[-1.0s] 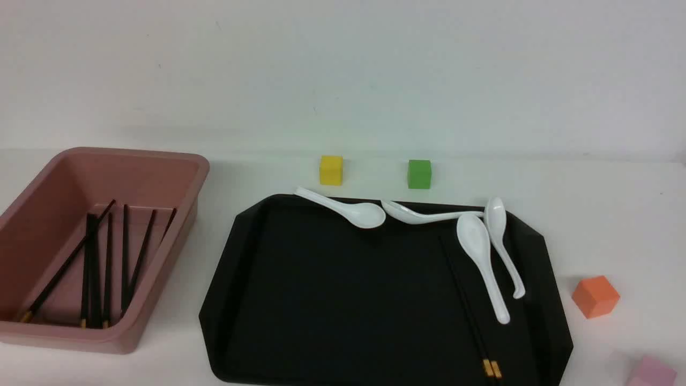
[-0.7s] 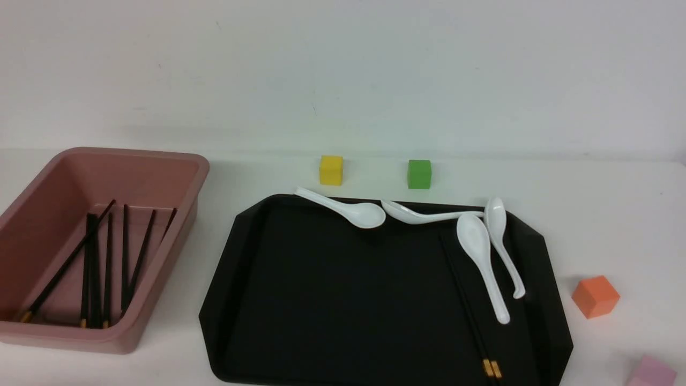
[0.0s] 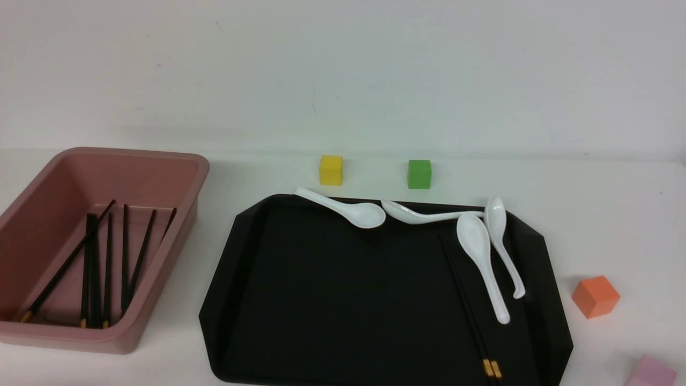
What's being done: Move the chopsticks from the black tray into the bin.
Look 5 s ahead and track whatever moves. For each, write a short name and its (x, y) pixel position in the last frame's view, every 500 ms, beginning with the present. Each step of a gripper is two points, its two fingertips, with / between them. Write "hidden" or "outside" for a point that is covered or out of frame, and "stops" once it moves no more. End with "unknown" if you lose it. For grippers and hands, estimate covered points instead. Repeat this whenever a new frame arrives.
black chopsticks with gold bands: (469, 307) (469, 307) (469, 307) (469, 307) (469, 307) (469, 307) (469, 307) (468, 309) (455, 308) (309, 224) (174, 182)
robot's right gripper: outside outside outside outside (575, 377)/(576, 377) (486, 361)/(492, 360) (472, 349)/(497, 343) (476, 356)/(494, 352) (479, 350)/(492, 347) (400, 289)/(412, 289) (89, 256)/(104, 251)

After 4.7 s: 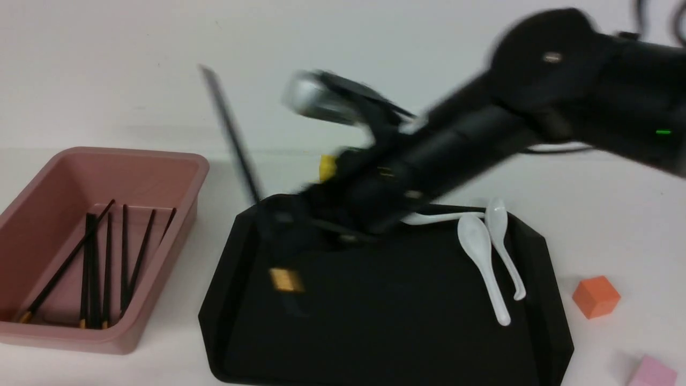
black chopsticks with gold bands: (250, 191) (123, 176) (87, 212) (108, 269) stops
robot's right gripper: (272, 258)/(285, 255) (63, 234)/(78, 230) (80, 231)/(104, 226) (162, 138)/(167, 137) outside outside (677, 243)/(679, 242) (679, 250)/(681, 249) outside outside outside

